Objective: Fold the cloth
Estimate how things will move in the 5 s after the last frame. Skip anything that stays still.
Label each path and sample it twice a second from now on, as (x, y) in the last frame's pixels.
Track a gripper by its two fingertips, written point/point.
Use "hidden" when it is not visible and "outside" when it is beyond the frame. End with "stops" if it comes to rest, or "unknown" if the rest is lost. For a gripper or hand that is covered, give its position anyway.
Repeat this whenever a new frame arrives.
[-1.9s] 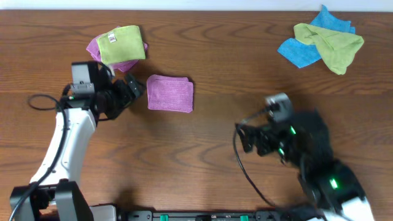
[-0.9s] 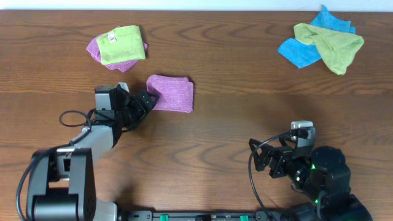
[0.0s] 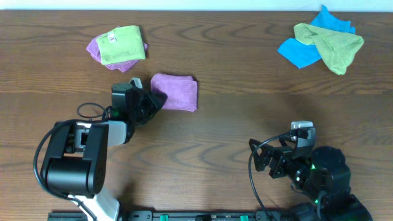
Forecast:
folded purple cloth: (174, 92) (172, 73) (156, 35) (134, 22) (126, 26) (119, 31) (117, 35) (115, 37) stops
robot's left gripper: (161, 101)/(166, 96) (166, 75)/(166, 75) (154, 24)/(155, 23) (121, 23)/(121, 23) (121, 17)/(121, 17) (111, 36)/(112, 35) (98, 45)/(106, 37) (84, 51)/(100, 35) (65, 38)/(87, 22) (71, 33)/(93, 17) (78, 53)/(105, 44)

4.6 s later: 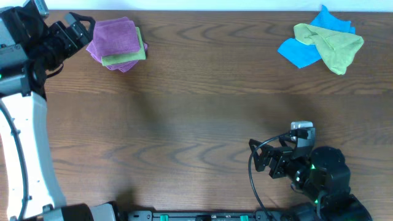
robot's left gripper: (72, 38)/(94, 21) (78, 60)/(107, 52) (72, 75)/(111, 78) (90, 112)/(125, 115) (88, 135)/(122, 133) (89, 153)/(121, 149) (88, 168)/(120, 162) (91, 170)/(123, 165) stops
robot's right gripper: (251, 141)/(278, 139) (251, 141)/(278, 139) (251, 141)/(278, 139) (251, 141)/(278, 139) (251, 141)/(278, 139) (251, 141)/(278, 139) (251, 141)/(278, 139) (251, 141)/(278, 139) (251, 142)/(279, 140) (265, 152)/(296, 150) (270, 154)/(301, 153)

